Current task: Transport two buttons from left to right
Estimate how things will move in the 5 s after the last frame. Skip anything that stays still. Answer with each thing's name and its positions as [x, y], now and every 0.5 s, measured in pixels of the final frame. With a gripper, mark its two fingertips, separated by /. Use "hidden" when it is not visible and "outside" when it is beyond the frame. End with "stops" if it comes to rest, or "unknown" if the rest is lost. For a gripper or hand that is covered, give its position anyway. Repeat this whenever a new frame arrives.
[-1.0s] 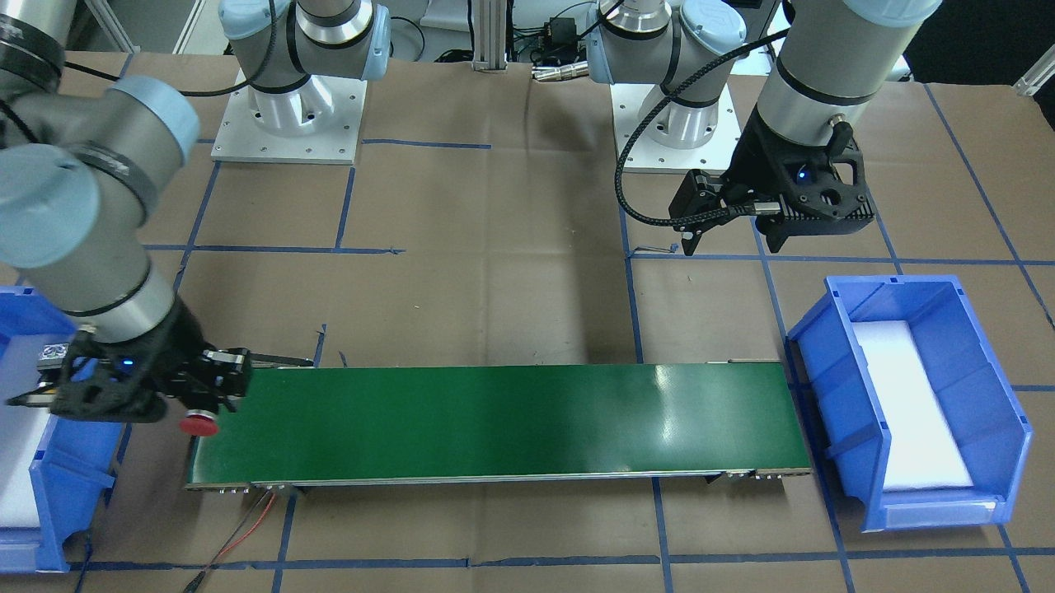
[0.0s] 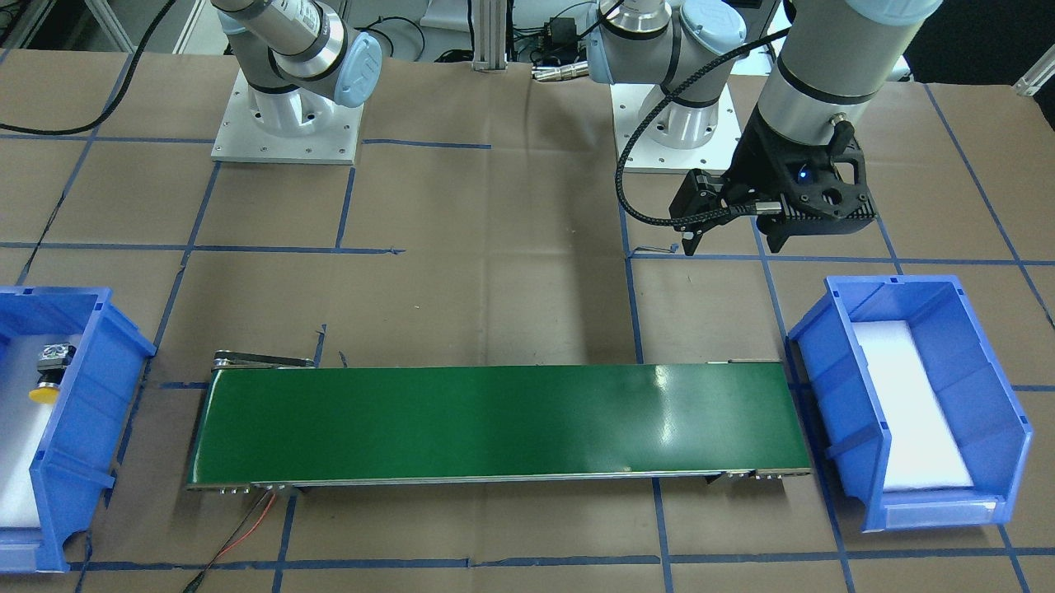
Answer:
robot's right gripper: outside [15, 454]/outside [36, 453]/outside [12, 451]/outside outside [74, 319]/outside [273, 264]/[181, 263] [306, 224]/[218, 225] [311, 204]/[226, 204] stops

